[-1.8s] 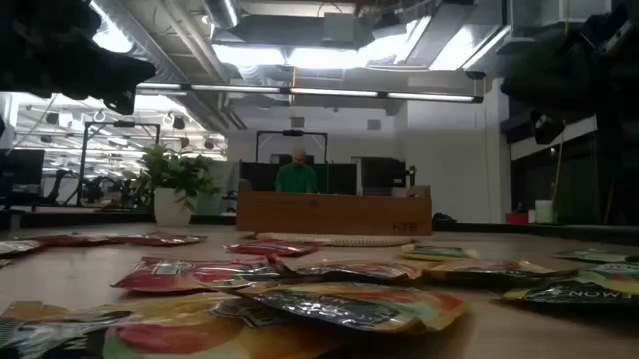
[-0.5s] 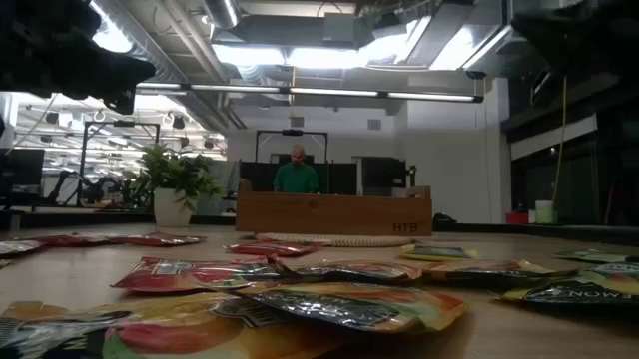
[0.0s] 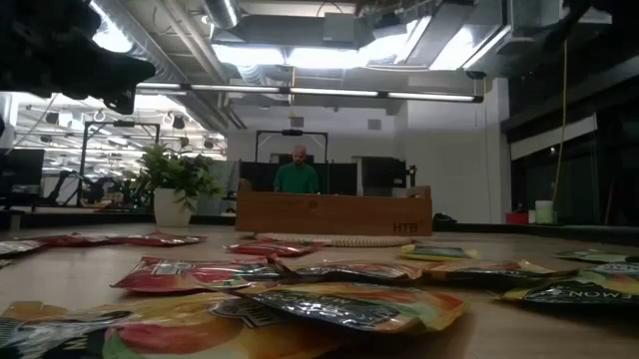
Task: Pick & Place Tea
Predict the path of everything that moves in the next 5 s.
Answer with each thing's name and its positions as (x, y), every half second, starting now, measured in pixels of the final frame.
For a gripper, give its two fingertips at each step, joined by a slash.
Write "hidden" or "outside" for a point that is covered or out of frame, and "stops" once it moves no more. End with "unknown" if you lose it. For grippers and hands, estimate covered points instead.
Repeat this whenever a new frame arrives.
robot's right gripper: outside outside outside outside (503, 16)/(504, 25) (539, 115)/(543, 121) (574, 158)/(579, 161) (613, 158)/(617, 161) outside outside outside

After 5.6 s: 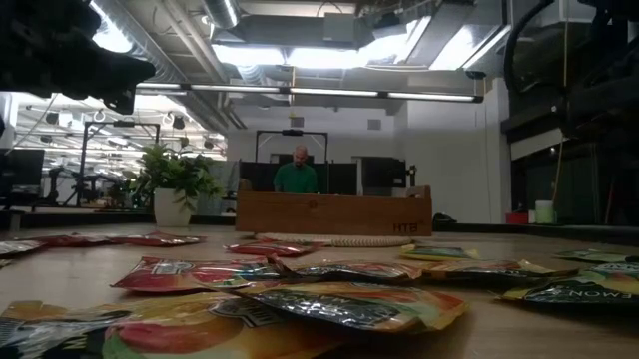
yellow lemon tea packet: (597, 256) (597, 256) (601, 256) (611, 253) stops
robot's left gripper: (155, 72)/(154, 72) (155, 72)/(154, 72) (155, 72)/(154, 72) (155, 72)/(154, 71) (155, 72)/(154, 71) outside outside outside outside (316, 21)/outside (323, 26)/outside

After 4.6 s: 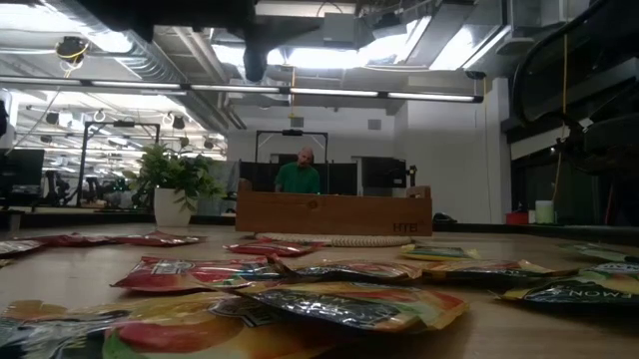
yellow lemon tea packet: (608, 252) (608, 252) (595, 257) (593, 257) (593, 257) (609, 252) (603, 253) (589, 255) (580, 237) (561, 196) (543, 155)
robot's left gripper: (320, 23)/outside (323, 21)/outside outside outside outside outside outside outside outside outside outside
robot's right gripper: outside outside outside outside outside outside outside outside (619, 267)/outside outside (589, 191)/(590, 191)

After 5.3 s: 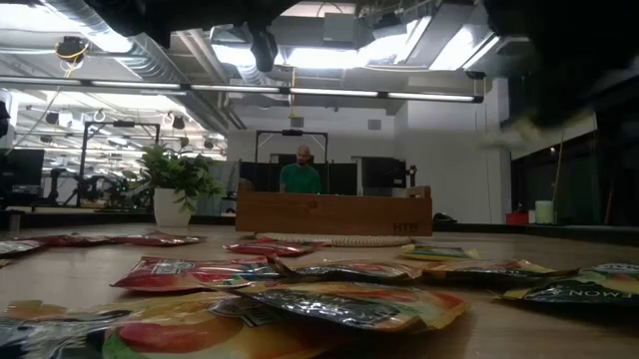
yellow lemon tea packet: (532, 131) (447, 53) (383, 14) (353, 34) (336, 57) (328, 63) (321, 59) (324, 48) (327, 36) (329, 33) (350, 63)
robot's left gripper: outside outside (313, 5)/outside (307, 40)/(306, 12) (305, 57)/(305, 31) (299, 68)/(300, 46) (300, 56)/(300, 56) (301, 43)/(301, 43) (303, 36)/(303, 36) (304, 33)/(304, 33) (304, 43)/(302, 23)
robot's right gripper: (531, 117)/(531, 117) (432, 38)/(432, 38) (389, 31)/(389, 31) (357, 39)/(357, 39) (340, 60)/(340, 60) (331, 57)/(331, 57) (326, 52)/(326, 53) outside/(337, 13) (335, 9)/(336, 42) (332, 27)/(332, 30) (354, 44)/(354, 45)

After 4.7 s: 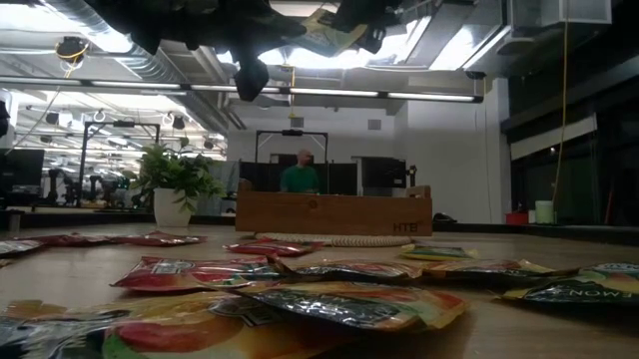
yellow lemon tea packet: (329, 33) (364, 83) (380, 119) (385, 145) (390, 171) (385, 178) (382, 178) (380, 190) (378, 199) stops
robot's left gripper: (304, 33)/(304, 33) (304, 47)/(302, 17) (304, 48)/(302, 17) (305, 49)/(302, 18) (305, 49)/(302, 18) (305, 49)/(302, 18) (306, 52)/(305, 22) (306, 52)/(305, 22) (306, 52)/(305, 21) (306, 52)/(305, 22) (301, 42)/(297, 9)
robot's right gripper: (334, 28)/(334, 29) (372, 69)/(372, 69) (384, 128)/(384, 128) (382, 143)/(382, 143) (389, 159)/(389, 159) (383, 167)/(383, 167) (384, 166)/(382, 167) (379, 166)/(375, 168) (401, 121)/(398, 128) (450, 121)/(453, 131) (580, 119)/(593, 138)

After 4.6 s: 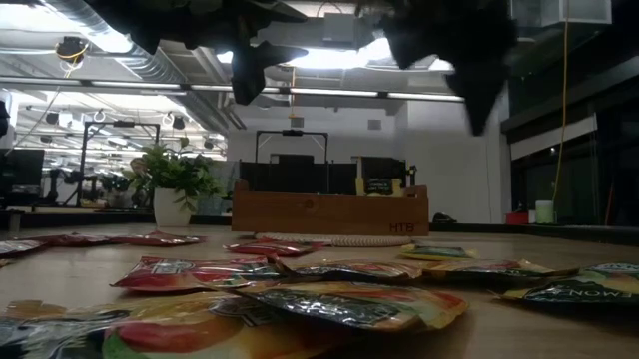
robot's left gripper: (306, 51)/(304, 21) (301, 41)/(296, 8) stops
robot's right gripper: (479, 127)/(482, 137) (602, 121)/(620, 138) outside outside outside outside outside outside outside outside outside

